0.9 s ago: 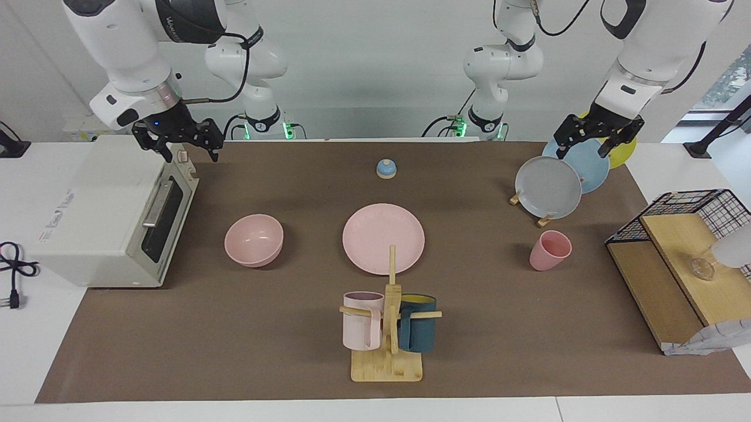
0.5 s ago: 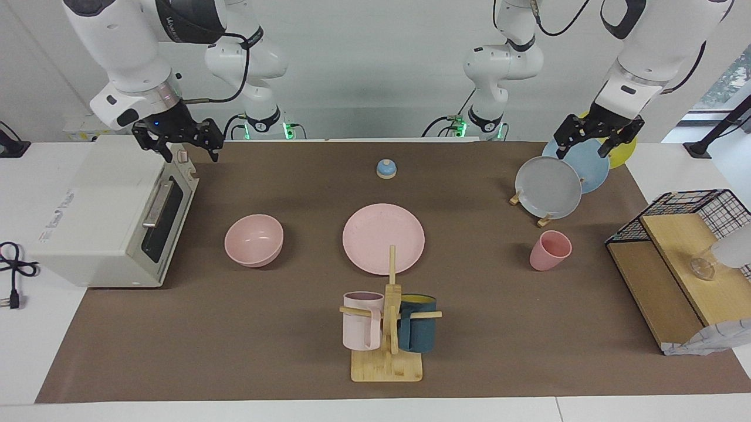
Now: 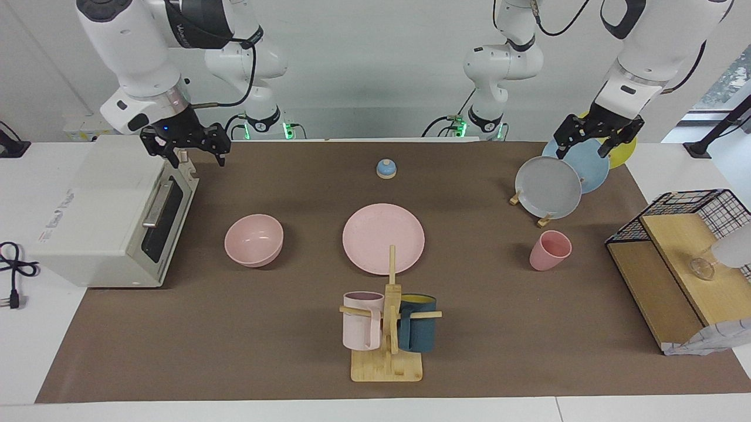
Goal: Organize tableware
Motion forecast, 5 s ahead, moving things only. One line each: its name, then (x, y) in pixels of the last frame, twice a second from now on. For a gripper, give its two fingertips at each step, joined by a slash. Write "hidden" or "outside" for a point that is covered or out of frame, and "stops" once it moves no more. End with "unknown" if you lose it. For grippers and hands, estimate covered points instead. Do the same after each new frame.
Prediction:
pink bowl: (253, 240) (253, 240) (253, 240) (254, 240) (257, 239) (311, 227) (365, 221) (381, 222) (385, 221) stops
robot's left gripper: (562, 157)/(601, 155) (562, 157)/(601, 155) (562, 157)/(601, 155) (562, 157)/(601, 155) (562, 157)/(601, 155) (564, 162)/(603, 160) (545, 238)/(580, 235) (534, 243)/(568, 242) (526, 245)/(556, 244) (533, 249)/(542, 248) (542, 240)/(544, 240)
robot's right gripper: (182, 167)/(224, 165) (269, 227)/(304, 223) (269, 235)/(303, 231) (274, 238)/(294, 235) (282, 237)/(283, 237) (331, 218)/(333, 218) (404, 222)/(406, 222) (406, 225)/(407, 225) (408, 221)/(409, 221) (398, 220)/(422, 217) (266, 179)/(308, 178)

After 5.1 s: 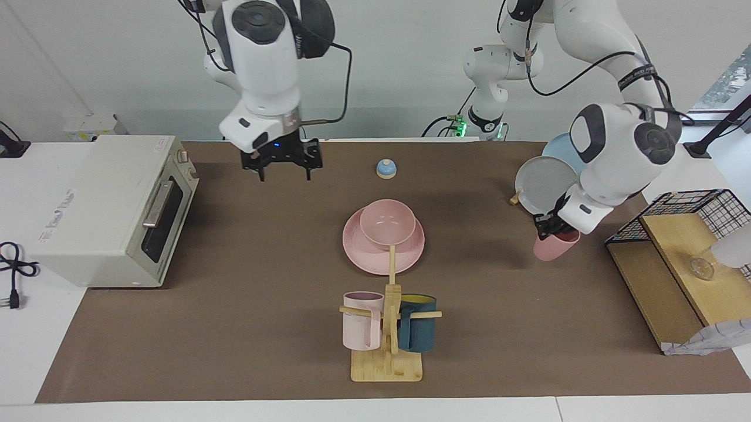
pink handleless cup: (555, 240) (506, 197) (410, 211) (401, 216) (392, 217) stops
robot's left gripper: (543, 232)/(545, 231) (455, 189)/(457, 189) (393, 212)/(395, 212) (386, 219)/(388, 218) (377, 223)/(378, 222) (373, 226)/(389, 221) (436, 200)/(468, 188) (546, 156)/(581, 151) (549, 164)/(585, 159) stops
robot's right gripper: (250, 173)/(292, 171) (198, 152)/(241, 149) (190, 160)/(233, 159) (179, 158)/(222, 157) (177, 156)/(220, 155) (173, 155)/(215, 154) (170, 153)/(213, 153) (163, 151)/(207, 151) stops

